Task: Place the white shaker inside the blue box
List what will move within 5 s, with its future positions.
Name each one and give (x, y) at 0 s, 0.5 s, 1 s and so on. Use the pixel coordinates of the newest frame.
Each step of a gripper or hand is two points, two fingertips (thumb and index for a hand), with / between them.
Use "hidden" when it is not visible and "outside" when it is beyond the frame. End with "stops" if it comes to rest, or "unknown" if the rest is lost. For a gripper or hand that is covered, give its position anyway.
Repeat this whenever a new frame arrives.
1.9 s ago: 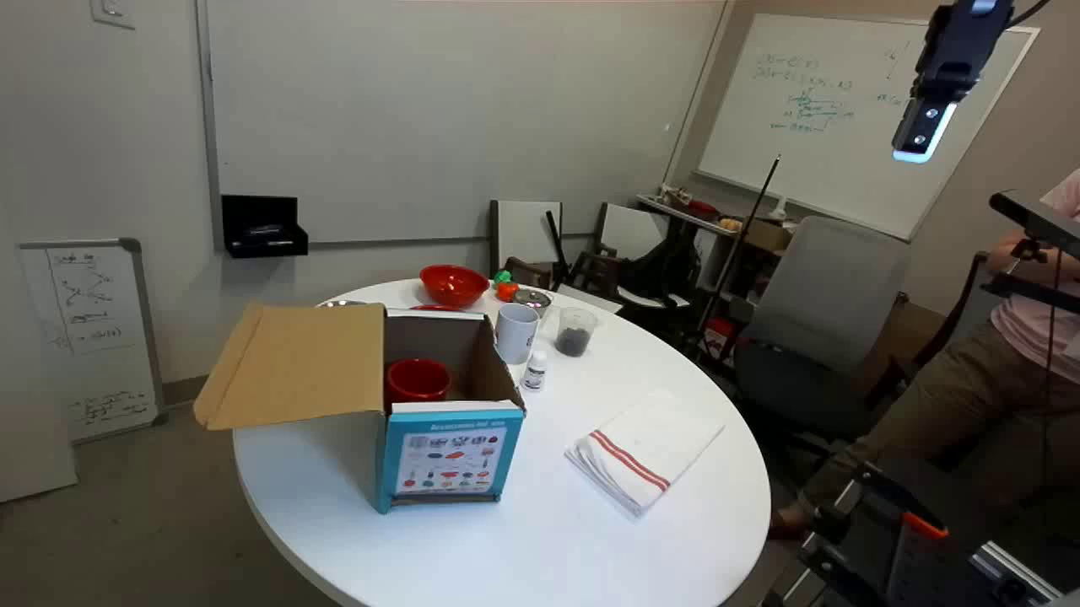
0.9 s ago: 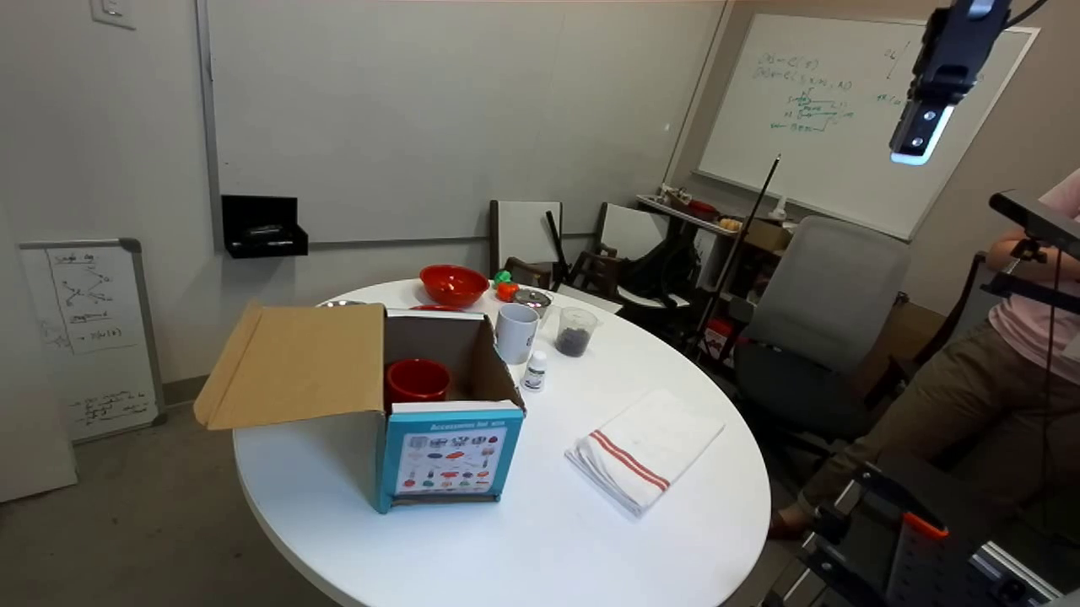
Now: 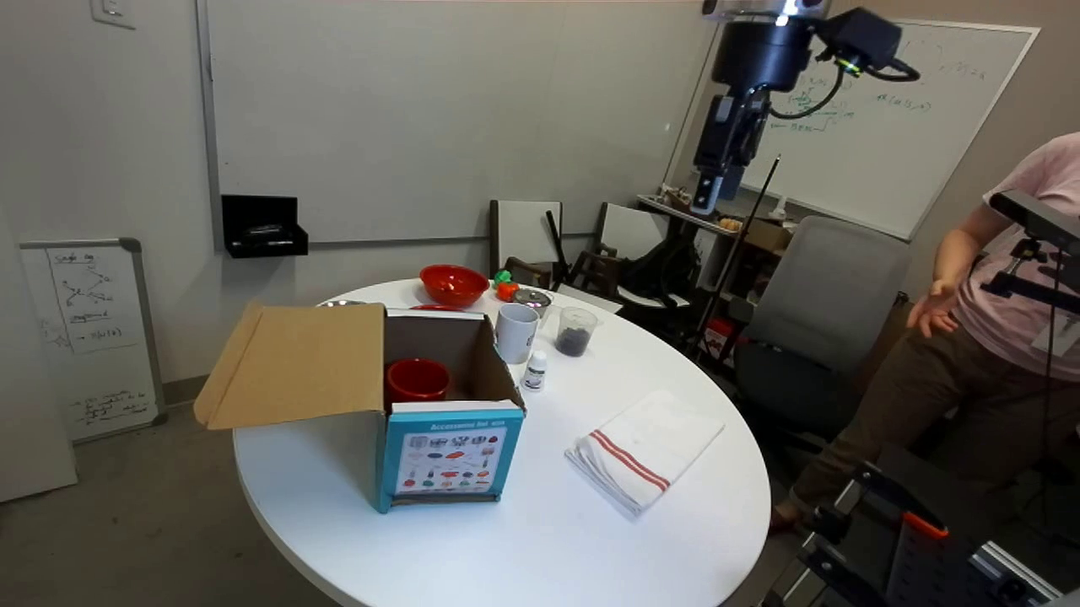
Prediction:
person's hand: (918, 305)/(906, 327) (913, 300)/(908, 319) (1008, 231)/(1017, 257) (1003, 279)/(1014, 305) (1015, 233)/(1016, 253) (1027, 188)/(1018, 201) (1020, 166)/(1006, 171) (987, 214)/(971, 222) (988, 206)/(973, 211) (999, 191)/(983, 197) (1011, 175)/(994, 182)
gripper: (723, 200)/(700, 214) (674, 195)/(650, 209) (672, 196)/(648, 209) (640, 202)/(608, 211) (601, 230)/(569, 240) (579, 267)/(549, 277) (574, 301)/(546, 311) (569, 320)/(540, 331) (569, 321)/(539, 332) (563, 329)/(533, 344) (581, 327)/(551, 342)

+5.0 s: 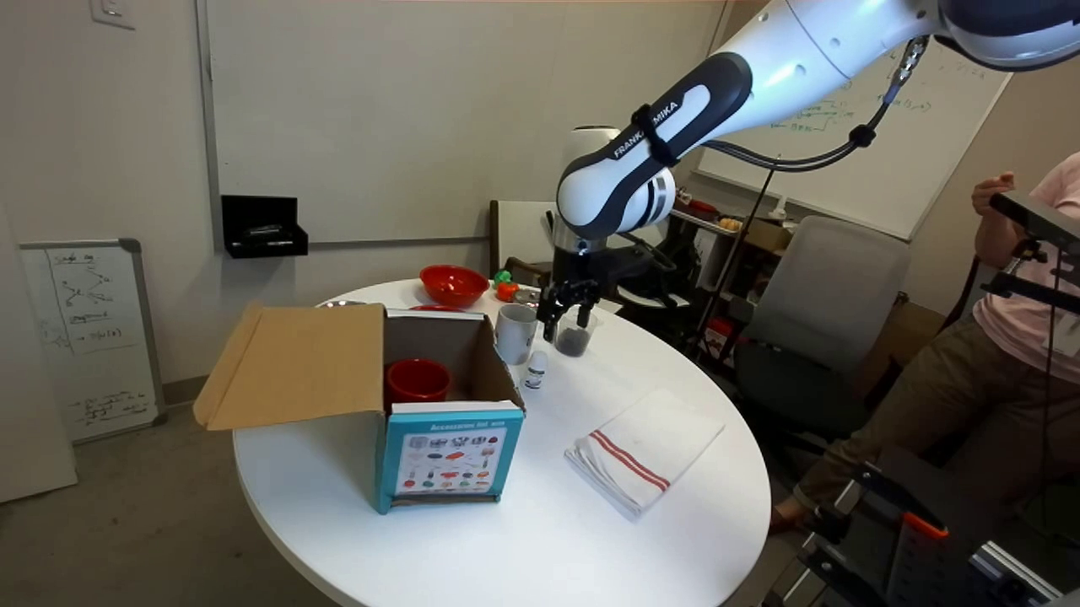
white shaker: (535, 371) (535, 371) (535, 371) (535, 371) (539, 370) (541, 362) (544, 344) (549, 320) (542, 307) (529, 295) (517, 291)
person's hand: (1011, 175)/(994, 182) (1008, 174)/(991, 180) (1006, 174)/(989, 179) (1000, 172)/(985, 177) (977, 194)/(961, 202) (978, 201)/(961, 210) (990, 196)/(973, 204) (997, 174)/(979, 180) (955, 171)/(941, 180) (978, 182)/(962, 193) (1017, 253)/(1025, 266)
gripper: (581, 327)/(551, 342) (579, 339)/(549, 353) (566, 332)/(535, 344) (558, 344)/(527, 356) (550, 359)/(530, 368) (543, 362)/(530, 368) (549, 339)/(536, 344) (554, 316)/(542, 321) (545, 301)/(533, 306) (531, 289)/(521, 296) (518, 280)/(509, 289)

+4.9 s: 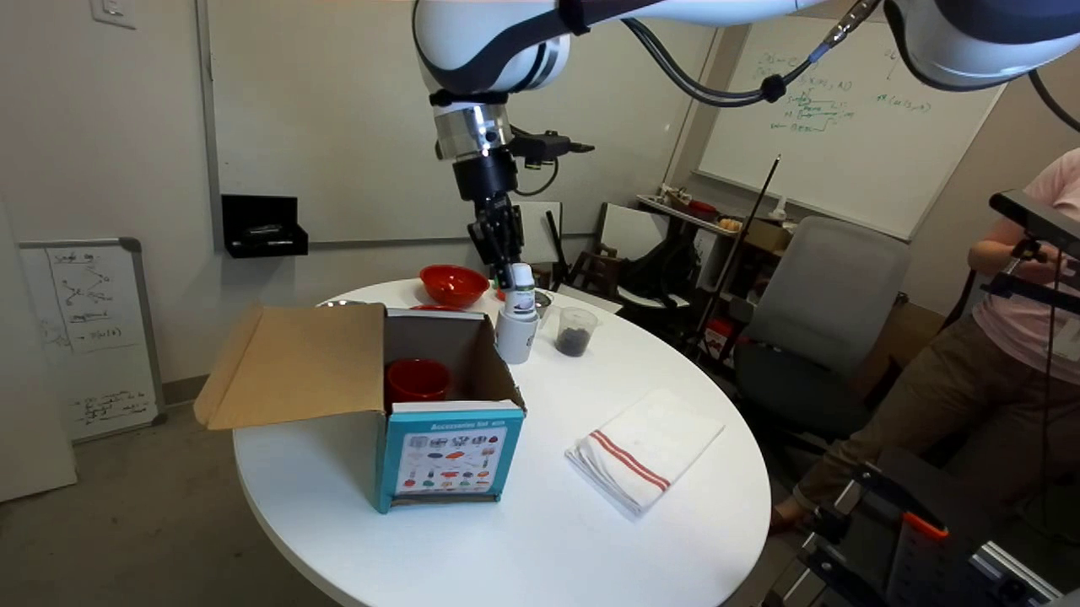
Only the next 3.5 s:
white shaker: (521, 290) (490, 295) (466, 316) (442, 338) (418, 361) (419, 371) (416, 376) (403, 369)
blue cardboard box: (412, 405) (412, 405) (412, 405) (412, 405) (412, 405) (404, 398) (397, 391) (393, 386)
gripper: (520, 283)/(512, 292) (490, 283)/(481, 294) (469, 305)/(459, 316) (446, 326)/(434, 338) (423, 347)/(411, 361) (422, 358)/(410, 373) (424, 350)/(402, 375) (424, 333)/(397, 363)

